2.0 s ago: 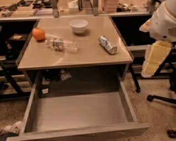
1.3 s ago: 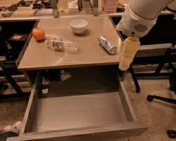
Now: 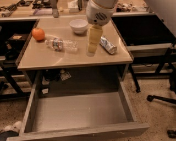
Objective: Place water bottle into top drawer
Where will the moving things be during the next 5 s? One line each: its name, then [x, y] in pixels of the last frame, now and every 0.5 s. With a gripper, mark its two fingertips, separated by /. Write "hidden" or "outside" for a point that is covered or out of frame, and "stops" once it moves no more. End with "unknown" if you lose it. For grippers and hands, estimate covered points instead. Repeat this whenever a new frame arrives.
robot gripper with yellow fingers: [90, 55]/[89, 22] [85, 52]/[85, 21] [79, 50]/[80, 21] [74, 47]/[76, 20] [69, 43]/[72, 18] [67, 42]/[71, 18] [65, 42]/[70, 20] [64, 45]/[70, 23] [63, 47]/[69, 26] [63, 49]/[69, 29] [65, 50]/[70, 32]

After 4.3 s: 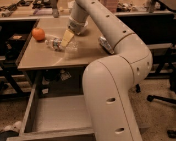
clear plastic water bottle: [62, 45] [62, 44] [62, 44] [62, 43] [62, 42] [63, 42] [67, 44] [71, 48] [73, 53] [75, 58] [79, 70]
robot gripper with yellow fingers: [62, 48]/[69, 28] [64, 50]/[70, 31] [66, 51]/[70, 35] [67, 51]/[70, 38] [67, 50]/[70, 43] [69, 51]/[71, 43] [73, 53]/[76, 45] [77, 58]/[80, 50] [79, 63]/[82, 55] [81, 70]/[83, 61] [84, 83]/[86, 74]

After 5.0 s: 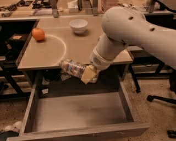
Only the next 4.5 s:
clear plastic water bottle: [79, 70] [77, 86] [75, 90] [72, 101] [70, 107] [68, 110] [67, 113] stops
robot gripper with yellow fingers: [84, 83]/[86, 74] [82, 98]/[85, 89] [80, 103]/[83, 94] [75, 113]/[78, 105] [72, 118]/[75, 110] [71, 121]/[74, 113] [70, 124]/[73, 116] [68, 125]/[75, 113] [65, 126]/[77, 110] [64, 126]/[78, 108]

